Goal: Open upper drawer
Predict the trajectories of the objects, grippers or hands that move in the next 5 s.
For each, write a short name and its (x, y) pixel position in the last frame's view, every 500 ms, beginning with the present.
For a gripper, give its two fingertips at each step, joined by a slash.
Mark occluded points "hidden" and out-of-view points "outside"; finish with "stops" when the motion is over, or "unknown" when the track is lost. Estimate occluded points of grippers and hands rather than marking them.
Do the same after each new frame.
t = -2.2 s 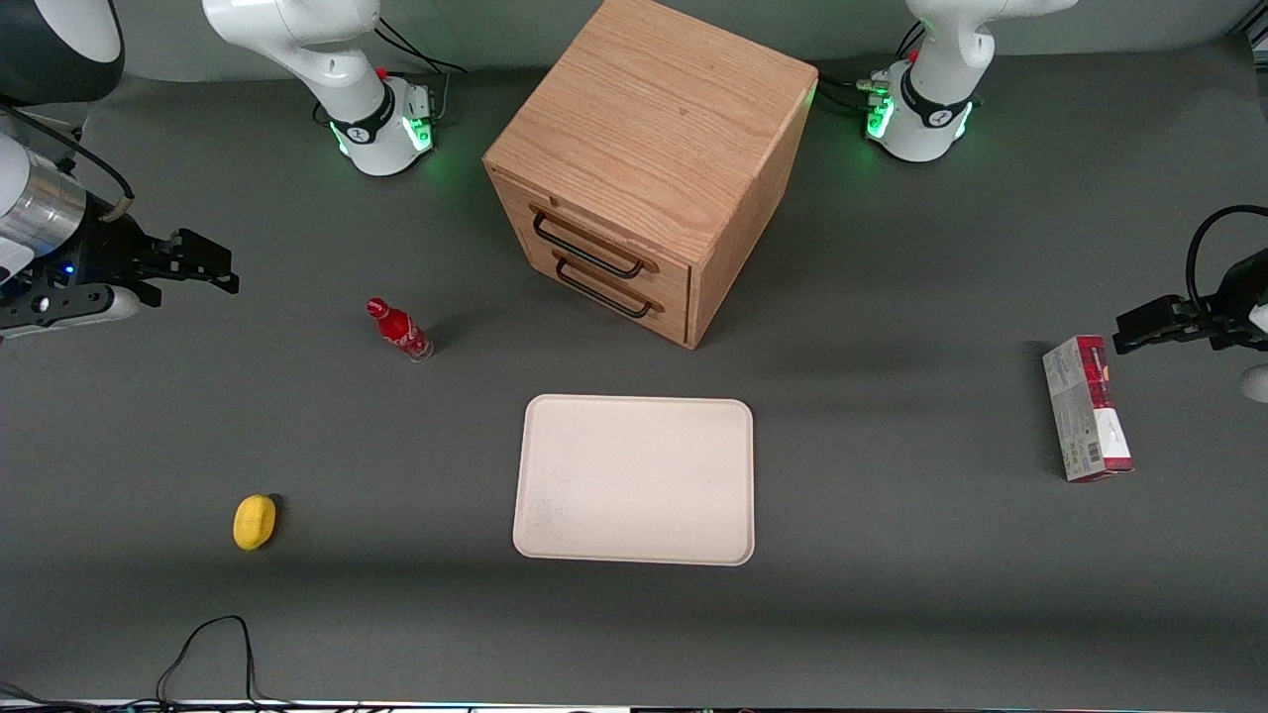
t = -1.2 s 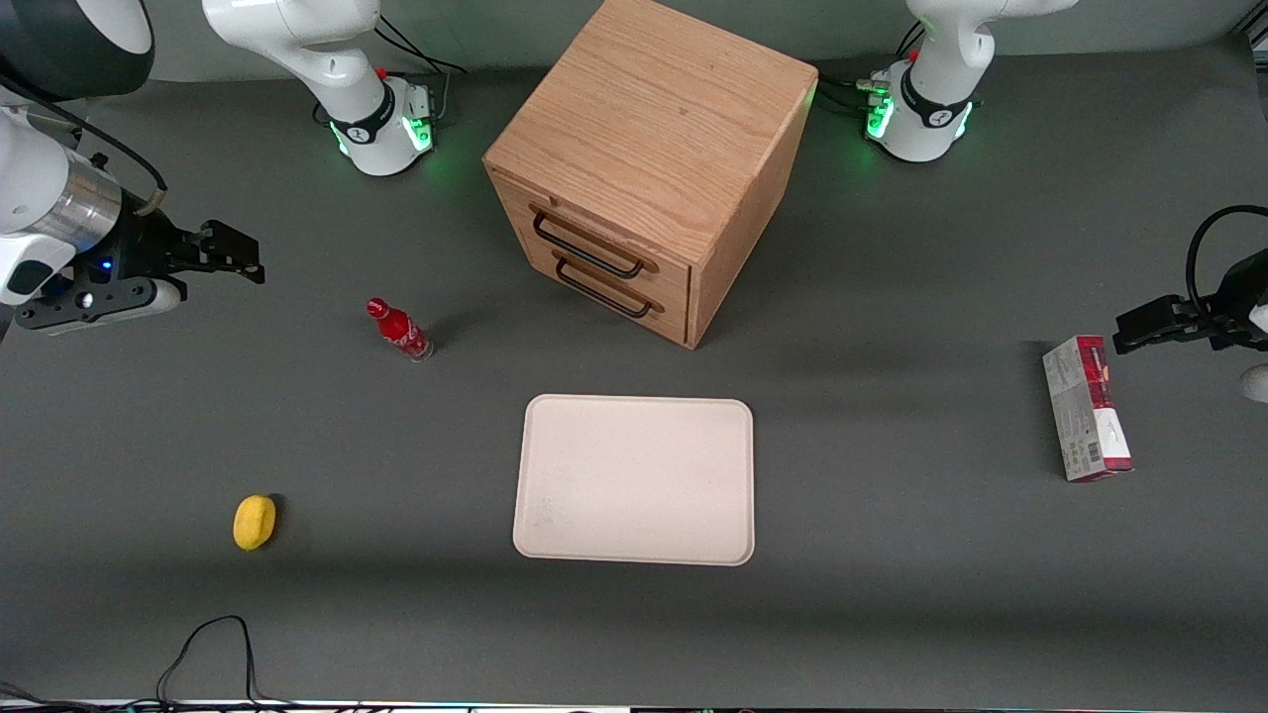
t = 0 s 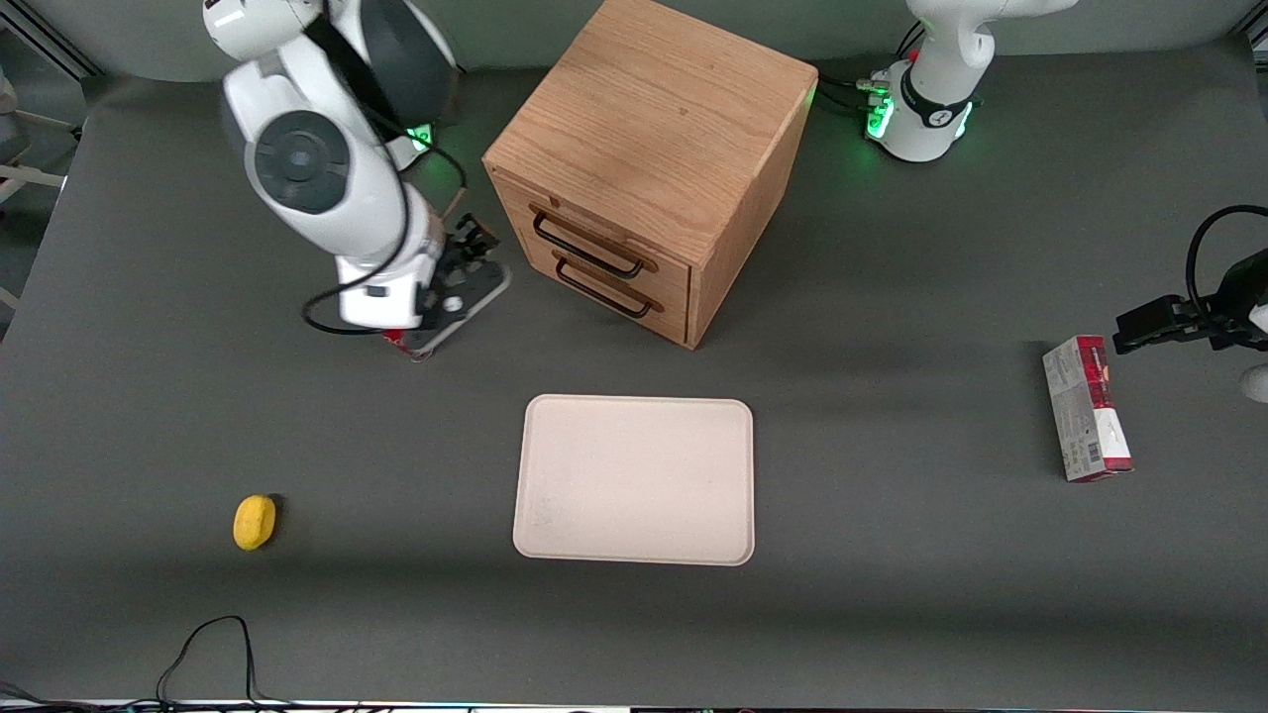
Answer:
wooden upper drawer with black handle: (632, 178) (632, 178) (632, 178) (632, 178) (632, 178) (632, 178) (628, 184) (621, 196) (611, 211) (596, 233) (583, 253)
gripper: (440, 307)/(491, 260) (476, 306)/(517, 254) (507, 298)/(541, 245) (538, 290)/(569, 236) (549, 295)/(580, 242) (558, 296)/(588, 243) (561, 306)/(591, 256) (542, 322)/(574, 273) (532, 334)/(566, 285) (511, 362)/(548, 315) (495, 386)/(534, 341)

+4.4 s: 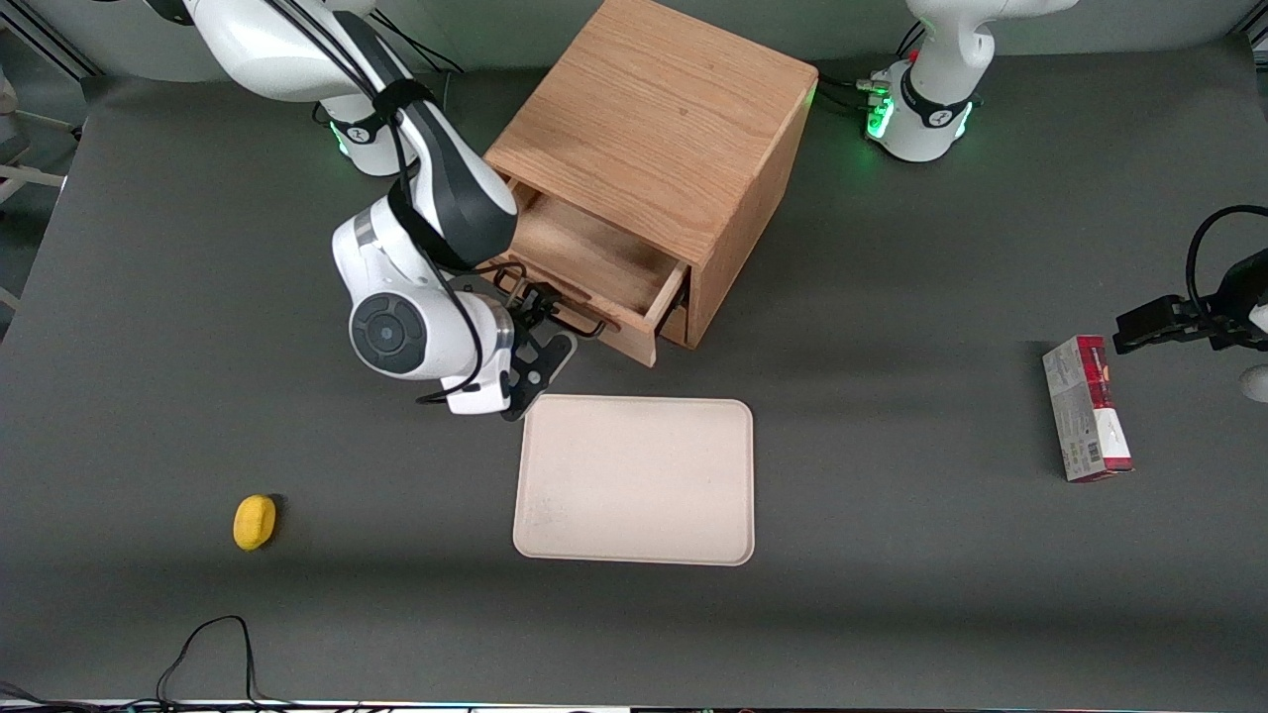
wooden upper drawer with black handle: (598, 230) (585, 249) (572, 269) (562, 285) (554, 298) (547, 307) stops
gripper: (515, 358)/(552, 310) (497, 383)/(536, 338) (485, 403)/(525, 359) (473, 419)/(514, 375) (464, 428)/(505, 386) (453, 444)/(496, 402) (448, 447)/(491, 406) (443, 444)/(486, 403) (434, 428)/(476, 386) (408, 427)/(451, 384) (294, 418)/(347, 377)

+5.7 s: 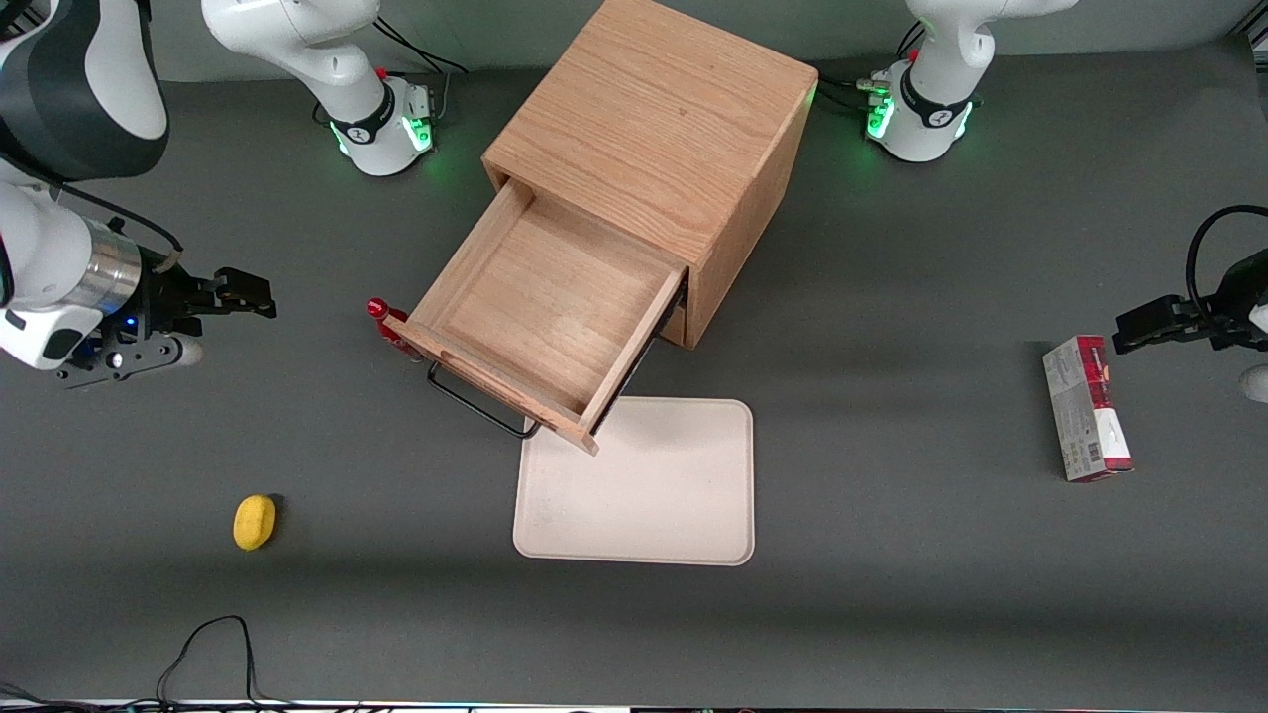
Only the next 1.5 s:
gripper: (202, 329)/(270, 312) (185, 334)/(256, 319) (181, 301)/(252, 286) (172, 299)/(245, 286)

